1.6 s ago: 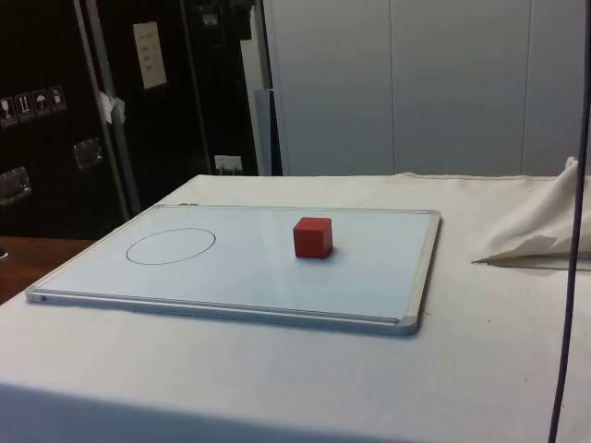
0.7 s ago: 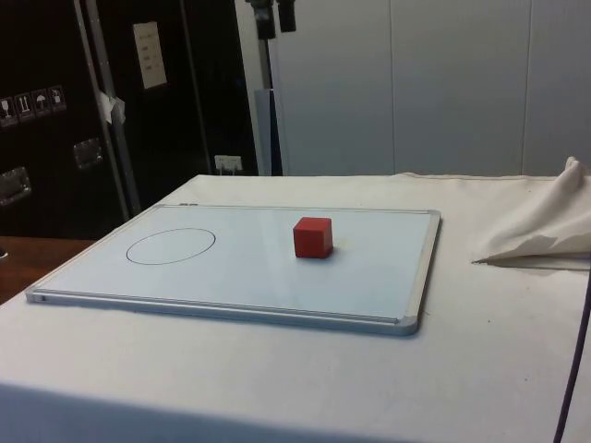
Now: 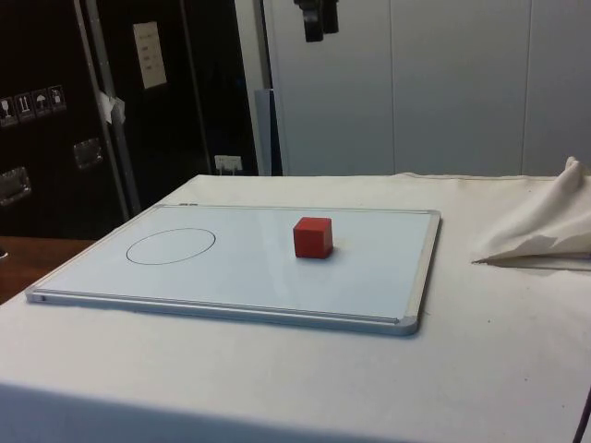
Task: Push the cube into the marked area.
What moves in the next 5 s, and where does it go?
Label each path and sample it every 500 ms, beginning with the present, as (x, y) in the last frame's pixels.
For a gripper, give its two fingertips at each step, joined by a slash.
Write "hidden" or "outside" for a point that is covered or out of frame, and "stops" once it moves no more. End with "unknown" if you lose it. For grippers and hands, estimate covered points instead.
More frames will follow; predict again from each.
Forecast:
black robot gripper: (314, 41)/(331, 32) (333, 56)/(344, 49) (352, 72)/(358, 67) (365, 94)/(367, 89) (356, 137)/(358, 133) (347, 177)/(349, 173) (345, 210)/(348, 207) (345, 230)/(348, 227) (346, 238)/(348, 235) (346, 246)/(348, 242) (347, 248)/(349, 244)

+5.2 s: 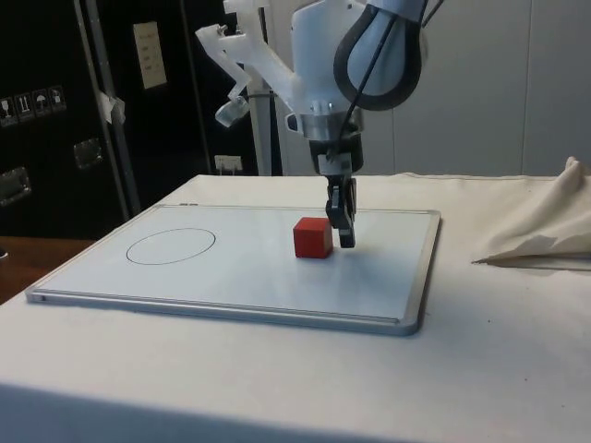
red cube: (313, 237) (313, 237) (308, 238) (303, 238) (297, 238) (290, 238) (276, 238) (258, 238) (239, 238) (221, 238) (205, 238)
black robot gripper: (347, 246)/(349, 243) (339, 242)/(341, 238) (333, 242)/(335, 238) (327, 243)/(329, 239) (320, 242)/(322, 239) (313, 242)/(315, 238) (296, 242)/(299, 238) (278, 243)/(281, 239) (259, 245)/(262, 241) (241, 246)/(244, 242) (223, 247)/(227, 243)

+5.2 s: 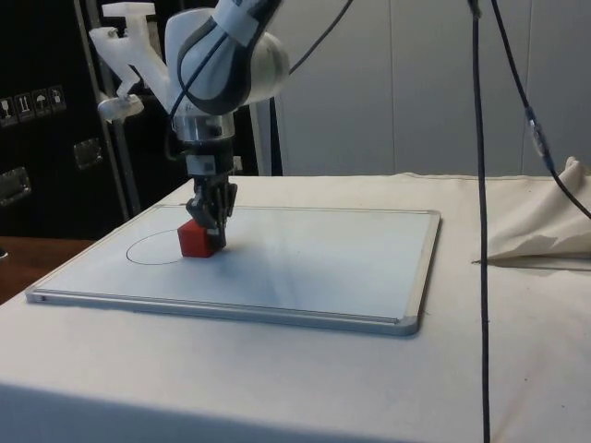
red cube: (199, 238) (183, 237) (173, 237) (167, 237) stops
black robot gripper: (216, 247)/(220, 244) (199, 247)/(203, 244) (189, 247)/(193, 243) (183, 247)/(189, 242) (180, 247)/(195, 239) (173, 241)/(199, 227) (169, 220)/(199, 204) (171, 187)/(199, 173) (178, 157)/(205, 144) (194, 138)/(217, 126) (204, 128)/(224, 116)

